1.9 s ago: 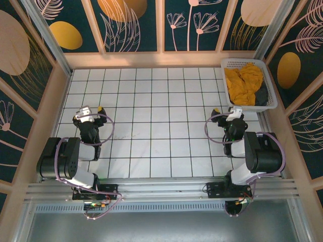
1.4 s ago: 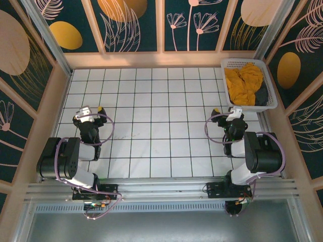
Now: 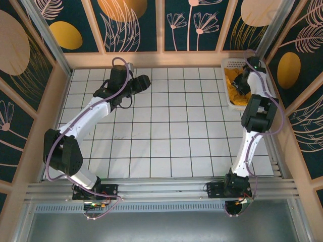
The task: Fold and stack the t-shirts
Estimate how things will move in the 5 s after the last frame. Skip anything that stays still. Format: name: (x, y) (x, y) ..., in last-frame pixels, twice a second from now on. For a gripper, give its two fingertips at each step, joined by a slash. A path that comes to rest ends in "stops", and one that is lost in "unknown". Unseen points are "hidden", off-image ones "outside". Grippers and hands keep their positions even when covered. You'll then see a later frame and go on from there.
orange t-shirt: (243, 84) (246, 74) (215, 66) (171, 93) (153, 112) (153, 112) (150, 113) (145, 114) (144, 114) (144, 113) (145, 106)
robot's left gripper: (138, 84)/(147, 80) (136, 84)/(143, 81) (129, 83)/(136, 80) (97, 79)/(108, 72) (114, 116)/(125, 110) (122, 133)/(132, 123) (113, 128)/(113, 128) (92, 128)/(97, 122) (110, 134)/(115, 125) (122, 132)/(123, 131) (107, 84)/(107, 84)
robot's right gripper: (235, 87)/(239, 91) (250, 65)/(250, 65) (243, 4)/(243, 4) (130, 73)/(140, 74) (179, 94)/(187, 99) (193, 113)/(201, 119) (196, 122)/(204, 126) (202, 125)/(202, 125) (201, 123)/(201, 123) (201, 124)/(201, 124) (203, 87)/(203, 87)

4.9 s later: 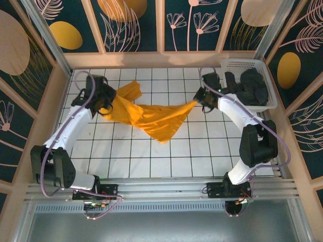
orange t-shirt: (144, 112) (151, 80) (146, 57) (147, 60) (151, 81) (147, 44) (158, 100) (161, 102) (161, 102) (161, 102) (156, 103)
robot's left gripper: (113, 94)/(113, 94) (92, 53)/(92, 52) (84, 25)/(84, 25) (67, 30)/(67, 30) (82, 35)/(82, 35) (72, 20)/(72, 19) (92, 119)/(96, 110) (115, 135)/(119, 129) (130, 142)/(134, 138) (133, 142)/(135, 140) (112, 139)/(112, 139)
robot's right gripper: (200, 100)/(201, 100) (216, 45)/(216, 45) (222, 28)/(223, 28) (232, 32)/(232, 32) (222, 33)/(222, 33) (227, 27)/(227, 27) (217, 109)/(223, 117) (216, 121)/(223, 128) (210, 118)/(218, 124) stops

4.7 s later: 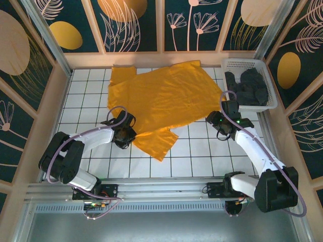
orange t-shirt: (160, 102) (154, 104) (149, 105) (149, 106) (147, 109) (145, 111) (147, 112) (148, 113) (149, 108) (149, 104) (149, 101)
robot's left gripper: (131, 140)/(131, 140) (106, 141)/(113, 136) (127, 158)/(136, 157) (129, 161)/(129, 161) (106, 155)/(106, 155) (105, 155)/(106, 155) (105, 154)/(105, 154) (107, 148)/(107, 148) (108, 110)/(108, 110) (107, 102)/(107, 102) (106, 99)/(107, 99)
robot's right gripper: (210, 119)/(218, 125) (210, 118)/(218, 124) (207, 117)/(216, 122) (206, 116)/(215, 121) (211, 122)/(218, 127) (210, 135)/(215, 138) (212, 136)/(212, 136) (214, 139)/(214, 139) (209, 117)/(209, 117) (206, 108)/(206, 108) (206, 104)/(206, 104)

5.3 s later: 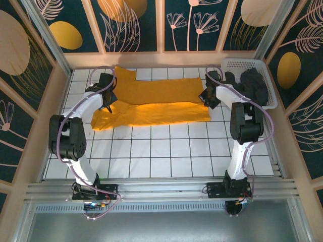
orange t-shirt: (149, 101) (149, 101) (149, 101) (151, 111) (153, 121) (153, 124) stops
robot's left gripper: (105, 101)/(105, 101) (92, 115)/(100, 110) (93, 130)/(97, 125) (91, 126)/(91, 126) (89, 148)/(92, 144) (94, 128)/(98, 118) (123, 135)/(128, 127) (123, 134)/(129, 126) (130, 118)/(134, 113) (136, 110)/(140, 105) (116, 85)/(120, 80)
robot's right gripper: (206, 103)/(206, 103) (206, 103)/(214, 110) (205, 116)/(211, 122) (212, 124)/(212, 124) (217, 147)/(218, 148) (191, 119)/(200, 123) (173, 121)/(182, 124) (173, 120)/(182, 123) (174, 118)/(183, 122) (180, 116)/(188, 120) (183, 99)/(190, 103)

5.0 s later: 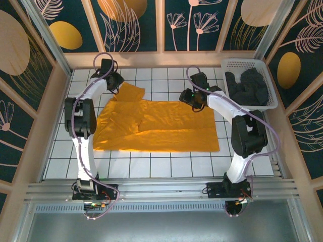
orange t-shirt: (153, 124) (153, 124) (153, 124) (153, 124) (153, 124) (153, 124) (153, 124) (153, 132) (154, 135) (153, 137) (152, 138)
robot's left gripper: (116, 85)/(120, 80) (116, 85)/(123, 81) (122, 85)/(128, 82) (126, 86)/(126, 86) (129, 81)/(129, 81) (130, 84)/(130, 84) (127, 84)/(127, 84) (108, 111)/(108, 111) (103, 139)/(103, 139) (101, 145)/(101, 144) (104, 155)/(104, 155)
robot's right gripper: (183, 99)/(190, 103) (187, 100)/(194, 104) (196, 102)/(204, 106) (204, 102)/(211, 107) (207, 100)/(214, 104) (209, 100)/(213, 103) (211, 99)/(211, 99) (217, 109)/(217, 109) (218, 126)/(218, 126) (219, 127)/(219, 127) (218, 127)/(224, 130)

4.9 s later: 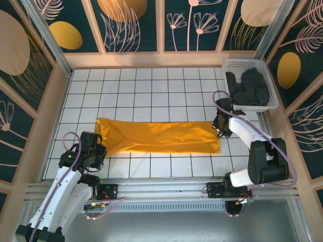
orange t-shirt: (152, 138) (152, 138) (152, 138) (152, 125) (152, 119) stops
robot's left gripper: (104, 154)/(104, 154) (105, 156)/(106, 154) (104, 132)/(107, 126) (100, 118)/(101, 115) (98, 106)/(104, 101) (124, 122)/(130, 118) (129, 124)/(135, 121) (141, 132)/(146, 131) (124, 127)/(130, 124) (105, 131)/(111, 127) (109, 131)/(112, 129)
robot's right gripper: (218, 127)/(224, 131) (208, 125)/(214, 128) (206, 129)/(211, 132) (207, 119)/(212, 121) (194, 103)/(203, 105) (180, 102)/(190, 105) (179, 103)/(188, 106) (179, 103)/(188, 106) (174, 105)/(182, 108) (167, 108)/(175, 111) (167, 108)/(175, 111)

